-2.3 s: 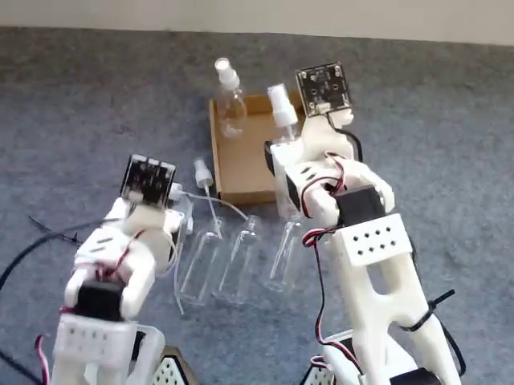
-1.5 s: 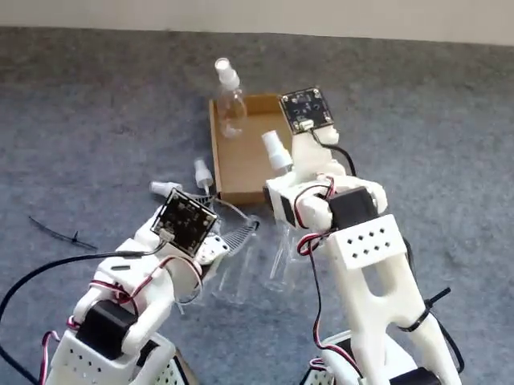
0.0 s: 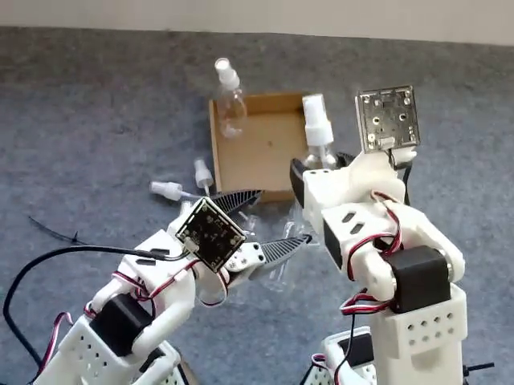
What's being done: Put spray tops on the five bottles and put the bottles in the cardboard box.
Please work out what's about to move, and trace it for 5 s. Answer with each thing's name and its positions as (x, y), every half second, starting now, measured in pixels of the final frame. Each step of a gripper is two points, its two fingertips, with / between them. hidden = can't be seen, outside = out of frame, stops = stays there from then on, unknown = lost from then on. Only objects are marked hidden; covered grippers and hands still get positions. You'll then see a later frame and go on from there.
clear bottle with white spray top: (320, 170) (321, 175) (304, 177) (300, 177) (299, 165) (305, 108) (288, 90) (286, 86) (287, 87) stops
left gripper: (264, 191)/(312, 237) (258, 181)/(306, 224) (257, 174)/(302, 221) (257, 174)/(301, 220) (231, 177)/(278, 214) (156, 189)/(213, 201) (122, 188)/(185, 188) stops
right gripper: (294, 159)/(337, 153) (296, 164)/(338, 158) (279, 167)/(318, 158) (278, 169)/(320, 161) (280, 157)/(322, 150) (287, 104)/(324, 99) (272, 87)/(306, 83) (270, 85)/(303, 80) (269, 86)/(303, 80) (272, 83)/(310, 78) (281, 88)/(322, 84)

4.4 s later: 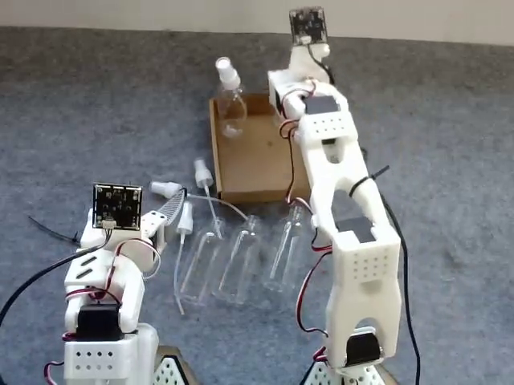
clear plastic bottle: (286, 251) (286, 251) (286, 251) (286, 251) (291, 253) hidden hidden hidden (401, 239) hidden hidden
left gripper: (122, 188)/(186, 188) (122, 188)/(186, 188) (122, 188)/(186, 188) (124, 193)/(187, 195) (127, 198)/(188, 201) stops
right gripper: (270, 82)/(308, 77) (280, 87)/(320, 83) (289, 92)/(332, 89) (275, 177)/(316, 171) (274, 244)/(307, 238) (328, 256)/(358, 255) (392, 262)/(421, 272) (391, 252)/(420, 260) (383, 234)/(412, 238) (376, 231)/(405, 234) (370, 233)/(398, 235)

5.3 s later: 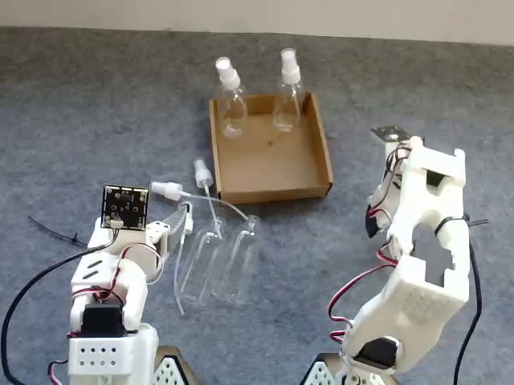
clear plastic bottle: hidden (406, 221) hidden hidden hidden hidden hidden hidden hidden hidden (281, 225)
white spray top with tube: (185, 195) (185, 195) (185, 195) (185, 195) (186, 197) (187, 202) (177, 210) (138, 161) (183, 137) (250, 123) (318, 108)
left gripper: (128, 200)/(190, 203) (104, 204)/(167, 201) (118, 199)/(167, 188) (132, 194)/(166, 176) (144, 198)/(167, 177) (154, 206)/(171, 186) (153, 202)/(169, 188) (122, 147)/(139, 140) (171, 119)/(193, 118) (242, 101)/(271, 106) (313, 83)/(348, 93)
right gripper: (370, 236)/(399, 238) (381, 216)/(414, 222) (370, 231)/(404, 233) (360, 247)/(393, 244) (356, 253)/(389, 249) (356, 253)/(389, 249) (356, 253)/(389, 249) (354, 250)/(387, 245) (323, 239)/(360, 230) (286, 226)/(327, 212) (248, 213)/(294, 193)

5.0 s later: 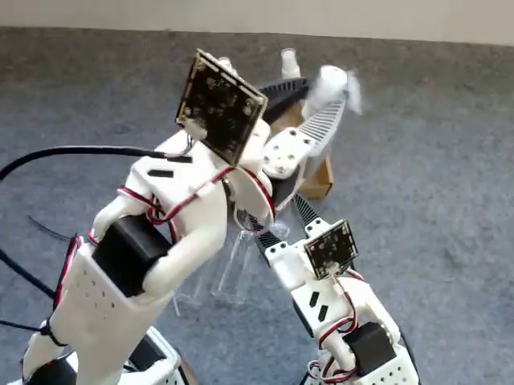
clear plastic bottle: (281, 225) (281, 225) (281, 225) (281, 224) (282, 221) (282, 220) (282, 220) (281, 218) stops
white spray top with tube: (318, 108) (312, 118) (307, 127) (298, 144) (283, 171) (275, 189) stops
left gripper: (313, 83)/(348, 93) (310, 92)/(342, 104) (306, 101)/(335, 114) (295, 119)/(323, 132) (274, 149)/(302, 162) (255, 157)/(284, 171) (238, 142)/(268, 155) (220, 140)/(250, 145) (188, 142)/(226, 142) (126, 172)/(162, 169) (76, 197)/(111, 191)
right gripper: (248, 213)/(294, 193) (248, 213)/(294, 194) (248, 213)/(294, 194) (250, 212)/(295, 193) (254, 211)/(297, 192) (256, 209)/(295, 189) (255, 205)/(291, 185) stops

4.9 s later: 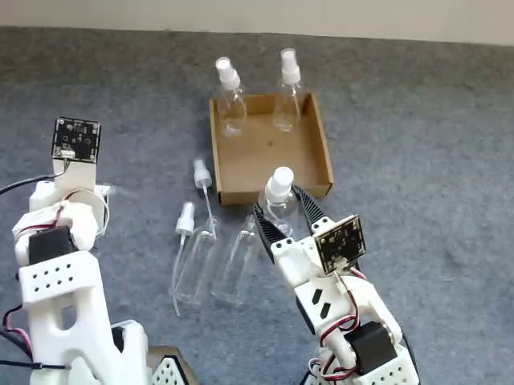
clear plastic bottle: (279, 214) (279, 217) (279, 217) (284, 205) (228, 183) (221, 171) (213, 160) (206, 148) (217, 160) (247, 144) (247, 143)
white spray top with tube: (278, 191) (278, 193) (278, 193) (281, 162) (222, 135) (214, 121) (206, 108) (198, 95) (215, 111) (252, 109) (246, 99)
left gripper: (76, 197)/(111, 191) (76, 198)/(112, 192) (87, 201)/(126, 198) (108, 205)/(165, 208) (98, 181)/(157, 179) (113, 184)/(171, 185) (127, 187)/(186, 191) (142, 189)/(201, 197) (165, 172)/(218, 188) (153, 181)/(211, 191) (82, 217)/(143, 212)
right gripper: (256, 204)/(292, 185) (256, 206)/(292, 188) (256, 206)/(292, 188) (261, 184)/(298, 173) (202, 157)/(239, 144) (194, 146)/(232, 132) (187, 134)/(224, 121) (179, 123)/(217, 110) (195, 133)/(231, 119) (230, 132)/(267, 120) (226, 118)/(260, 108)

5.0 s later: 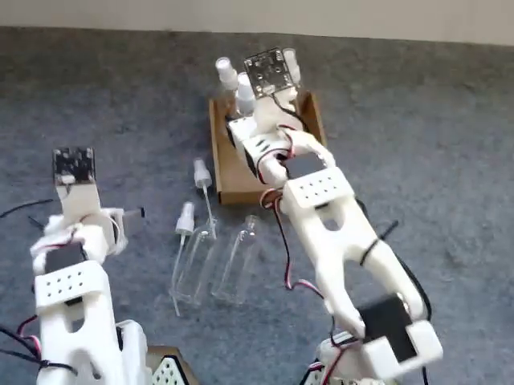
clear plastic bottle: (247, 143) (244, 140) (242, 135) (242, 132) (243, 133) (244, 134) (244, 135) hidden (244, 135) stops
white spray top with tube: (246, 99) (240, 108) (239, 103) (240, 99) hidden hidden hidden hidden (246, 106) stops
clear plastic bottle: (239, 261) (239, 261) (239, 261) (239, 261) (239, 261) (239, 261) (239, 261) (239, 261) (239, 261) (244, 274) hidden
right gripper: (226, 118)/(260, 108) (224, 124)/(257, 114) (222, 119)/(258, 110) (221, 116)/(259, 107) (221, 108)/(261, 99) (220, 97)/(263, 86) (222, 95)/(265, 84) (214, 153)/(256, 139) (222, 232)/(260, 218) (229, 263)/(261, 254) (294, 259)/(324, 256)

